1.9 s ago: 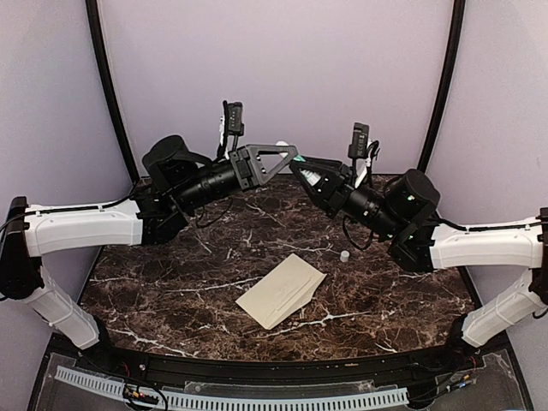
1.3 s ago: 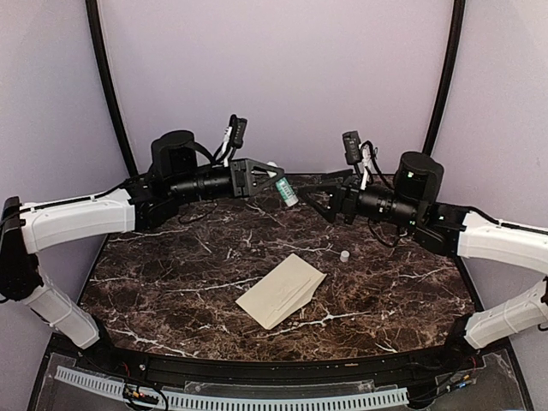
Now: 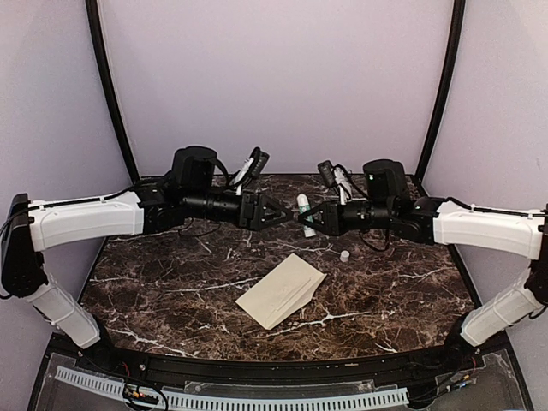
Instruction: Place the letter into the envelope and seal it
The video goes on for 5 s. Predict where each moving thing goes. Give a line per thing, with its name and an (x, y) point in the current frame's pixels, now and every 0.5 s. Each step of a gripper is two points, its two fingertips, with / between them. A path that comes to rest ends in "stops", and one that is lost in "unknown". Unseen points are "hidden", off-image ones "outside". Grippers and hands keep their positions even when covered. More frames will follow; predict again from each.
green and white glue stick: (306, 215) (332, 249) (337, 259) (332, 264) (329, 266) (329, 266) (329, 266) (331, 265) (340, 261) hidden hidden
robot's left gripper: (280, 212)/(291, 215) (257, 223)/(270, 225) (268, 246)/(283, 251) (279, 282)/(296, 297) (289, 301)/(309, 321) (292, 299)/(298, 304) (294, 300)/(308, 311) (297, 302)/(300, 306) (301, 296)/(301, 297) stops
robot's right gripper: (300, 218)/(304, 217) (331, 255)/(336, 254) (334, 261)/(340, 260) (331, 262)/(342, 260) (324, 254)/(342, 252) (325, 240)/(344, 240) (326, 236)/(345, 236) (326, 235)/(345, 236) (325, 242)/(342, 242) (317, 268)/(323, 268) (302, 281)/(306, 281)

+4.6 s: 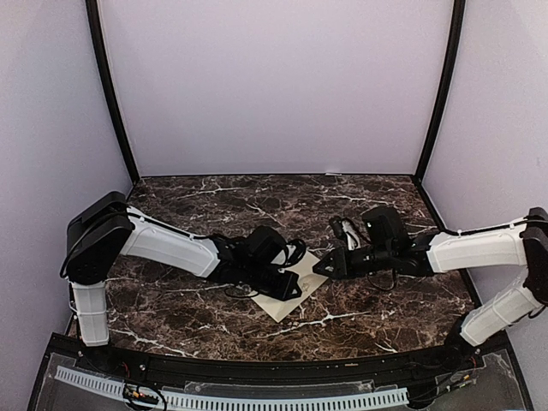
robot's left gripper: (300, 294)/(300, 294) (299, 296)/(300, 296) (290, 293)/(301, 296) (286, 282)/(297, 286) (297, 299)/(301, 301) (296, 301)/(297, 302) (296, 301)/(297, 302) (284, 310)/(287, 312) stops
robot's right gripper: (314, 269)/(320, 270) (302, 281)/(305, 281) (301, 285)/(303, 286) (300, 286)/(303, 286) (301, 286)/(303, 286) (299, 285)/(301, 286) (293, 286)/(293, 286) (293, 285)/(293, 285) (288, 294)/(288, 294) (298, 287)/(298, 287) (305, 281)/(305, 281)

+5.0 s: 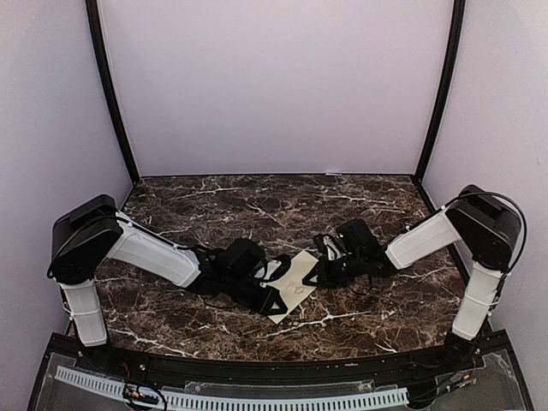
cream envelope: (288, 286) (287, 286) (288, 286) (287, 286) (287, 286) (285, 286) (274, 285) (273, 285) (276, 285) stops
robot's right gripper: (305, 281)/(305, 281) (292, 298)/(292, 298) (305, 282)/(305, 282) (308, 280)/(308, 280) (302, 284)/(302, 284) (294, 289)/(294, 289) (285, 283)/(285, 283) (285, 283)/(285, 283) (285, 292)/(285, 292) (291, 288)/(291, 289) (298, 279)/(298, 279)

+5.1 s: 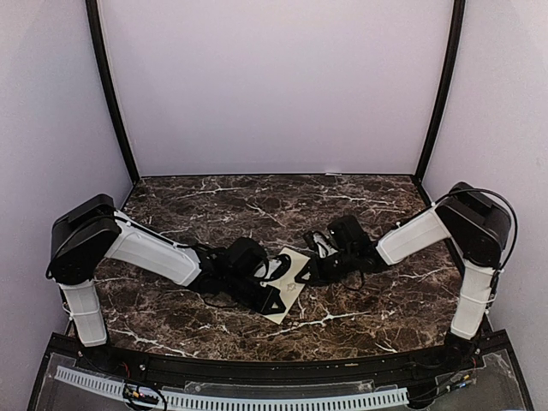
robot's left gripper: (282, 309)/(283, 309) (282, 309)/(283, 309) (282, 309)/(283, 309) (282, 309)/(283, 310) (282, 309)/(283, 310) (286, 293)/(287, 293) (282, 242)/(295, 245) (234, 211)/(245, 210) (245, 267)/(253, 267) (249, 279)/(256, 279) (251, 279)/(257, 280)
robot's right gripper: (296, 280)/(297, 280) (285, 296)/(285, 296) (291, 283)/(291, 283) (278, 292)/(278, 292) (278, 280)/(278, 280) (287, 259)/(288, 260) (330, 208)/(344, 211) (324, 245)/(334, 245) (284, 272)/(289, 271) (278, 281)/(280, 281) (271, 282)/(271, 282)

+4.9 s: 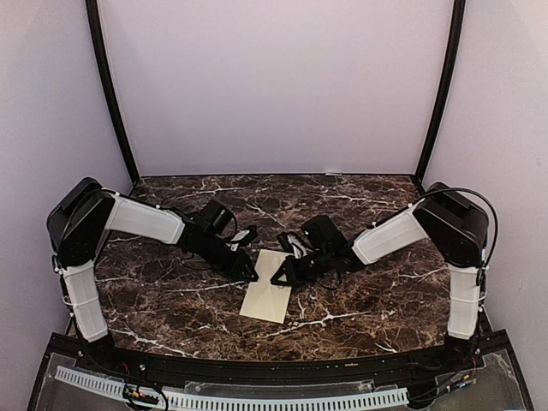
robot's left gripper: (251, 279)/(257, 280) (245, 271)/(256, 274) (269, 273)/(276, 277) (279, 302)/(283, 305) (281, 310)/(285, 311) stops
robot's right gripper: (272, 282)/(273, 282) (271, 282)/(271, 282) (272, 280)/(272, 280) (272, 279)/(273, 280) (279, 279)/(279, 279) (277, 286)/(277, 286) (281, 281)/(281, 281) (282, 274)/(283, 274) (276, 289)/(276, 289) (282, 277)/(282, 277) (271, 293)/(271, 293)

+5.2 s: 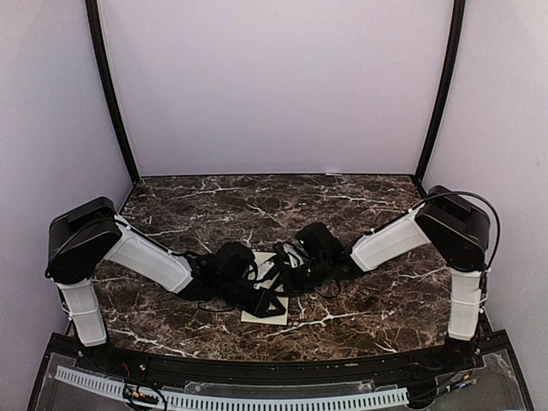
robot's left gripper: (281, 310)/(284, 312) (281, 310)/(284, 312) (281, 310)/(284, 311) (281, 310)/(284, 311) (281, 310)/(283, 311) (281, 310)/(283, 311) (281, 311)/(283, 312) (284, 296)/(292, 299) (243, 222)/(259, 226) (186, 186)/(204, 185) (185, 199)/(203, 199)
robot's right gripper: (270, 292)/(271, 292) (270, 286)/(270, 286) (271, 292)/(272, 292) (278, 279)/(278, 279) (281, 281)/(281, 281) (275, 295)/(275, 295) (281, 277)/(281, 277) (283, 263)/(287, 264) (318, 216)/(334, 219) (340, 247)/(360, 247) (344, 260)/(361, 259)

